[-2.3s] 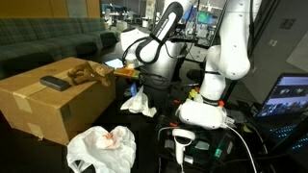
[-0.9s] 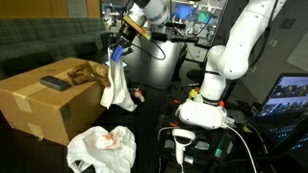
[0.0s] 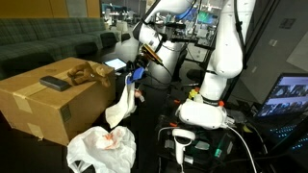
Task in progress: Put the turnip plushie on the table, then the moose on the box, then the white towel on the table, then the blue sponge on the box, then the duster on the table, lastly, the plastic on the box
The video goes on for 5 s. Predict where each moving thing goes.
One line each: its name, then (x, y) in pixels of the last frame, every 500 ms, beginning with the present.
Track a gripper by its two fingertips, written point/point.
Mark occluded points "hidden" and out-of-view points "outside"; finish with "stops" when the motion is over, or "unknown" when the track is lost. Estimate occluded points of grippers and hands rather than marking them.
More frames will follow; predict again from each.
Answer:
white towel: (121, 106) (127, 106) (133, 107) (138, 107) (140, 101) (143, 101) (147, 96) (146, 106) stops
blue sponge: (138, 74) (145, 72) (152, 69) (158, 66) (154, 62) (160, 61) (166, 54) (166, 48) (162, 45) (143, 33) (114, 32)
gripper: (133, 82)/(131, 81) (140, 85)/(138, 84) (159, 82)/(157, 82) (162, 75)/(160, 76) (158, 70)/(157, 71) (165, 68)/(164, 69) (171, 59)/(171, 61) (172, 52)/(172, 54) (168, 47)/(167, 49) (152, 39)/(150, 41) (121, 36)/(119, 37)

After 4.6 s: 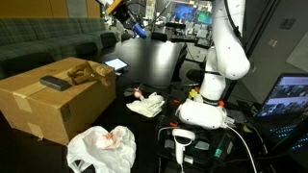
blue sponge: (140, 31) (108, 33) (77, 35) (67, 40) (67, 44) (62, 46) (61, 56) (66, 63) (69, 65) stops
gripper: (147, 37)/(145, 39) (114, 36)/(112, 37) (82, 42)/(79, 42) (73, 45)/(71, 44) (76, 49)/(75, 48) (68, 49)/(66, 48) (64, 50)/(60, 49) (69, 51)/(54, 47) (71, 48)/(52, 45) (72, 43)/(49, 42) (69, 53)/(45, 57)

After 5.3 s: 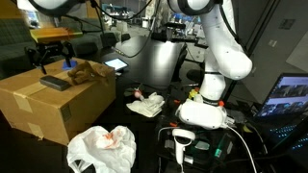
gripper: (69, 66)/(46, 72) (73, 76)/(58, 85) (71, 72)/(59, 81) (63, 75)/(51, 85) (60, 77)/(44, 86) (60, 76)/(45, 84) (61, 79)/(46, 88) (64, 77)/(50, 85) (65, 79)/(51, 88) (63, 83)/(54, 89) (61, 79)/(54, 84)

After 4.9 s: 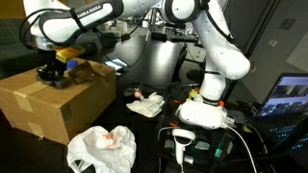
black duster: (53, 81) (60, 74) (81, 85) (104, 97) (124, 108) (128, 109) (132, 113) (134, 117) stops
gripper: (61, 79)/(53, 85) (69, 73)/(62, 80) (88, 80)/(82, 87) (110, 99)/(103, 106) (131, 107)/(125, 113) (136, 107)/(131, 113) (138, 105)/(129, 112) (133, 106)/(124, 115) (124, 113)/(116, 125) (113, 122)/(105, 136) (105, 128)/(96, 143)

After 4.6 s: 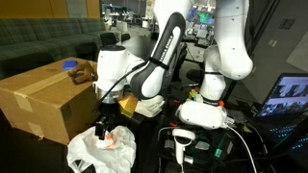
white plastic bag: (102, 151) (102, 151) (102, 151) (103, 152) (103, 153) (101, 154) (101, 154) (102, 148) (83, 115) (54, 70) (37, 55)
gripper: (110, 124)/(102, 138) (105, 128)/(96, 144) (110, 130)/(101, 145) (113, 138)/(104, 153) (113, 139)/(103, 153) (110, 145)/(105, 152) (108, 148)/(108, 149) (111, 136)/(110, 136) (100, 98)/(99, 98) (78, 60)/(78, 60) (57, 50)/(56, 50)

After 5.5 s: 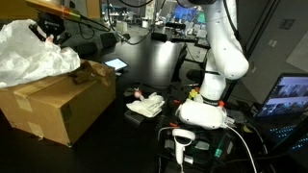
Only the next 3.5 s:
white plastic bag: (32, 56) (32, 60) (38, 68) (39, 72) stops
gripper: (53, 52)/(52, 52) (52, 57)/(51, 57) (56, 60)/(54, 60) (65, 58)/(49, 56) (74, 46)/(51, 43) (93, 47)/(70, 48) (122, 60)/(107, 65) (154, 73)/(148, 82)

